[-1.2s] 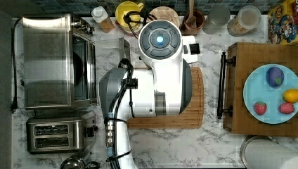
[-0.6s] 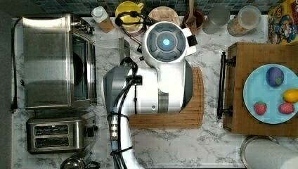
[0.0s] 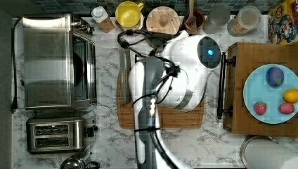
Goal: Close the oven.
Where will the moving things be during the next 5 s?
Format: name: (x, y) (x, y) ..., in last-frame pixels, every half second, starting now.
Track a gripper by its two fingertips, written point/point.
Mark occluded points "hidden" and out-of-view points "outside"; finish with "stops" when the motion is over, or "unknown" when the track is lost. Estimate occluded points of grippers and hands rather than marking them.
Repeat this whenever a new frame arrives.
glass toaster oven door: (110, 71) (110, 71) (110, 71) (110, 71) (110, 71) (110, 71) (110, 71) (110, 71) (109, 71) (106, 71) (94, 71)
gripper: (146, 61)/(142, 61) (153, 67)/(149, 67) (147, 73)/(143, 73) (135, 75)/(132, 75) (137, 71)/(134, 71) (135, 75)/(132, 75) (132, 76)/(129, 75) (132, 76)/(129, 76) (130, 75)/(127, 75) (125, 73)/(122, 73) (108, 68)/(104, 69)

